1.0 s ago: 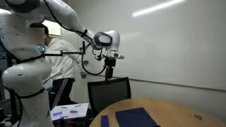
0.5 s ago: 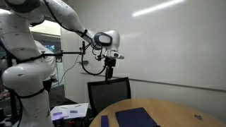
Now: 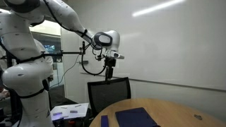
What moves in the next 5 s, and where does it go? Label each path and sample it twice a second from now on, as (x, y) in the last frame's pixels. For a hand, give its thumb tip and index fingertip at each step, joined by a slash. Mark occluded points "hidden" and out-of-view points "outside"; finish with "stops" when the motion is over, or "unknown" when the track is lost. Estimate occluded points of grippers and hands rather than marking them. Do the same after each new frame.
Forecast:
dark blue folder: (136, 119) (136, 119) (136, 119) (136, 119) (136, 119) (136, 119) (122, 121) (117, 122) stops
purple rectangular block: (105, 122) (105, 122) (105, 122) (117, 118) (137, 112) (157, 106) (158, 105) (158, 105) (154, 110) (147, 120) (147, 120)
hand on the left: outside (45, 83)/(44, 86) (57, 83)/(57, 86) (70, 81)/(70, 84) (79, 79)/(79, 82) (88, 76)/(89, 80) (92, 74)/(92, 78) (91, 75)/(91, 78) (90, 75)/(90, 78) (92, 73)/(92, 77) outside
hand on the right: (50, 80)/(52, 81) (82, 74)/(84, 76) (99, 80)/(101, 82) (110, 93)/(113, 97) (125, 105)/(133, 111) (141, 117)/(153, 126) (130, 121)/(139, 126) (136, 109)/(144, 115) (145, 105)/(152, 112) (145, 116)/(149, 123) (128, 106)/(131, 111)

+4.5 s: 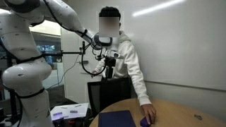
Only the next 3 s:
hand on the right: (145, 117)/(149, 124) (127, 105)/(130, 110) (109, 93)/(111, 97) (96, 85)/(99, 87) outside outside outside

